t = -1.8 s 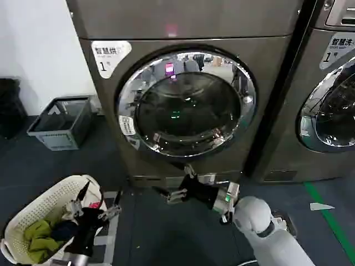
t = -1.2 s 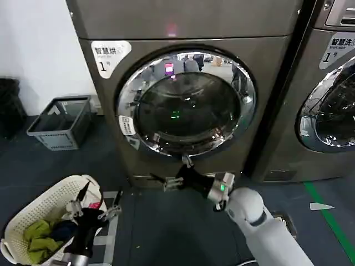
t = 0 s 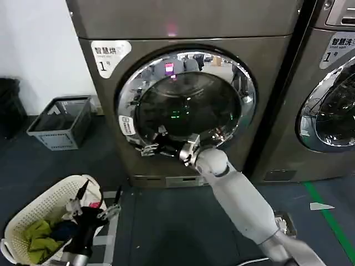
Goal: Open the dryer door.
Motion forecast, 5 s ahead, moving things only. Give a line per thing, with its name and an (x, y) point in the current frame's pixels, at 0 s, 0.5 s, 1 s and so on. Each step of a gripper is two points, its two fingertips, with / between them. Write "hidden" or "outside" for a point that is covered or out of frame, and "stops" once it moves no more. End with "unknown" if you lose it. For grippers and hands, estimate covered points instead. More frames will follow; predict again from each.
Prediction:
round chrome and glass dryer door: (186, 104) (186, 105) (185, 106) (185, 110) (187, 119) (196, 129) (209, 140) (222, 150) (244, 161) (257, 166) (276, 160)
left gripper: (89, 179)/(121, 185) (83, 172)/(114, 177) (76, 165)/(108, 169) (68, 152)/(99, 157) (69, 141)/(98, 148) (87, 140)/(112, 152) (112, 144)/(132, 162) (137, 147)/(151, 172) (164, 152)/(179, 181) (194, 154)/(211, 186) (228, 152)/(245, 184)
right gripper: (128, 142)/(151, 124) (122, 146)/(145, 127) (117, 150)/(139, 130) (117, 162)/(137, 136) (128, 185)/(141, 151) (154, 210)/(157, 171) (188, 236)/(178, 190) (222, 261)/(199, 209) (252, 250)/(247, 208) (301, 217)/(302, 187) outside

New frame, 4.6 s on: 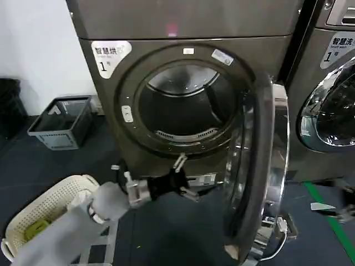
round chrome and glass dryer door: (260, 166) (280, 159) (300, 151) (321, 144) (322, 141) (323, 135) (320, 126) (320, 128) (321, 134) (321, 136) (322, 137)
left gripper: (200, 155)/(217, 186) (235, 151)/(252, 183) (269, 148)/(286, 181) (303, 144)/(320, 178) (282, 135)/(295, 161) (269, 134)/(280, 159) (267, 134)/(276, 159) (281, 140)/(296, 167) (256, 152)/(274, 180) (199, 165)/(215, 192) (146, 177)/(161, 202)

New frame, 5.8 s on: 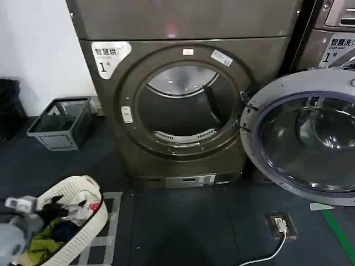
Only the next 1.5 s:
left gripper: (63, 195)/(87, 201) (61, 214)/(79, 223) (57, 219)/(73, 225) (56, 219)/(73, 226)

